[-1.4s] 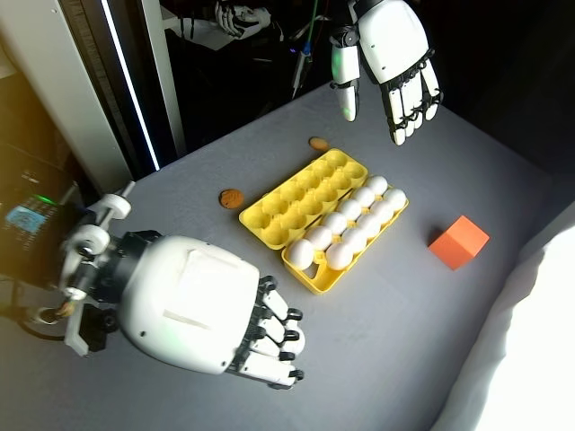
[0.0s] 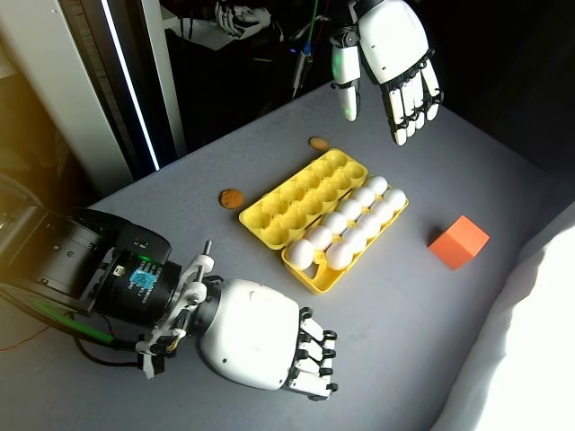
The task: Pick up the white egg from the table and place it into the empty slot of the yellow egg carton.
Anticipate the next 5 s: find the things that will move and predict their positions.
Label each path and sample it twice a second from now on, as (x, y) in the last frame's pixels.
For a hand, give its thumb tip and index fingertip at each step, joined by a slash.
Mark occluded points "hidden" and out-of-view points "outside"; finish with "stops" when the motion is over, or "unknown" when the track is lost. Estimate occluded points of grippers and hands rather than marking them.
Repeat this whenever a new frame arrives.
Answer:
left robot hand: (284, 327)/(328, 344) (281, 331)/(323, 348) (280, 333)/(315, 349) (279, 334)/(307, 347) (281, 334)/(305, 344) (310, 325)/(335, 337) (319, 283)/(345, 289) (324, 253)/(349, 255) (319, 257)/(344, 259) (314, 260)/(342, 260) (326, 268)/(358, 271)

